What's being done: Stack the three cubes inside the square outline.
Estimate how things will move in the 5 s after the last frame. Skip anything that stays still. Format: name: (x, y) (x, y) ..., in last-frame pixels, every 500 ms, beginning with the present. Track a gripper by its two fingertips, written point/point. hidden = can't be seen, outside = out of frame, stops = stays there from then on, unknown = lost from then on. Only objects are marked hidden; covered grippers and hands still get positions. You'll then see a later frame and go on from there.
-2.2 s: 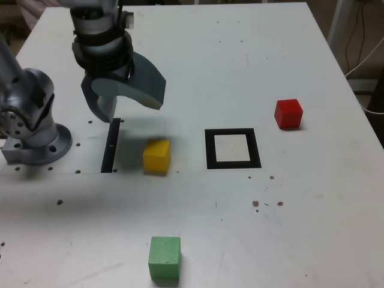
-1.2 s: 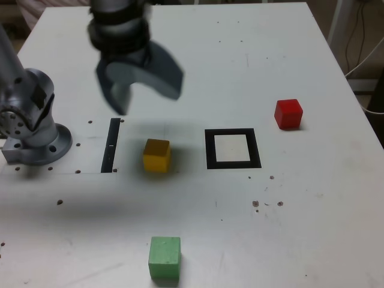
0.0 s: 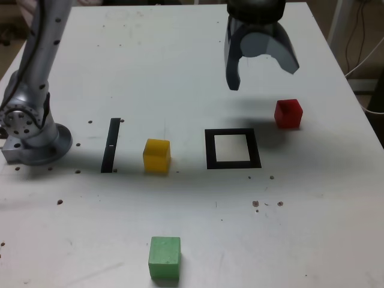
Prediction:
red cube: (289, 114) (289, 114) (289, 114) (289, 114) (286, 113) (277, 108) (245, 91) (222, 110) (226, 128) (231, 135) (232, 139)
gripper: (289, 87)/(238, 83) (303, 108)/(255, 104) (313, 115)/(268, 111) (306, 119)/(272, 117) (298, 122)/(274, 120) (287, 118)/(268, 116) (255, 96)/(235, 95) (232, 121)/(210, 118) (240, 136)/(220, 133) (240, 142)/(219, 141) (253, 146)/(224, 145)

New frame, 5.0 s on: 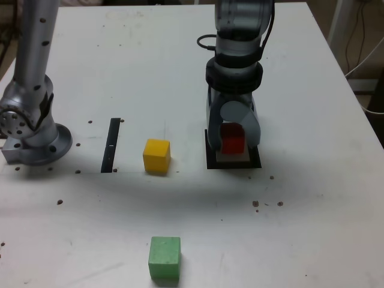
yellow cube: (157, 155) (157, 155) (157, 155) (157, 155) (157, 155) (157, 155) (157, 155) (156, 155) (150, 154) (156, 145) (199, 128)
gripper: (253, 146)/(224, 145) (266, 145)/(219, 143) (266, 127)/(213, 126) (211, 121)/(157, 112) (180, 131)/(126, 123) (176, 155)/(127, 143) (181, 167)/(136, 154) (170, 166)/(138, 157) (164, 165)/(138, 157) (157, 152)/(144, 148) (202, 136)/(188, 132)

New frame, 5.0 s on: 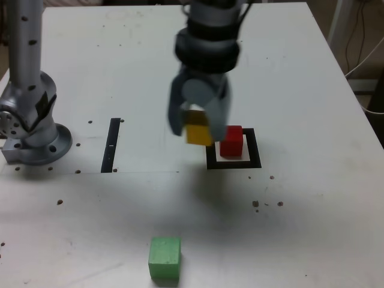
yellow cube: (199, 128) (228, 116) (230, 120) (231, 125) stops
gripper: (202, 136)/(188, 132) (236, 123)/(222, 120) (234, 126)/(220, 123) (236, 133)/(222, 130) (241, 135)/(222, 131) (264, 136)/(218, 128) (267, 136)/(214, 126) (257, 141)/(196, 133) (229, 203)/(161, 197) (208, 234)/(139, 223) (203, 263)/(135, 252)

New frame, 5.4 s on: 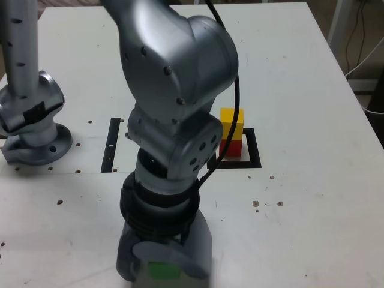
green cube: (165, 257) (168, 257) (174, 249) (190, 193) (209, 121) (220, 107) (230, 94) (230, 98) (230, 102) (230, 106) (230, 105)
gripper: (191, 274)/(141, 265) (181, 266)/(155, 263) (171, 258)/(160, 257) (198, 184)/(188, 184) (215, 109)/(206, 107) (221, 95)/(212, 94) (230, 100)/(221, 98) (233, 104)/(223, 102) (241, 111)/(221, 108) (267, 115)/(214, 103) (260, 100)/(204, 91)

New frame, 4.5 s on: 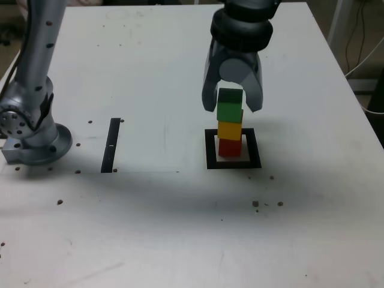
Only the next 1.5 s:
gripper: (267, 115)/(214, 103) (260, 100)/(204, 91) (217, 88)/(157, 80) (155, 120)/(99, 108)

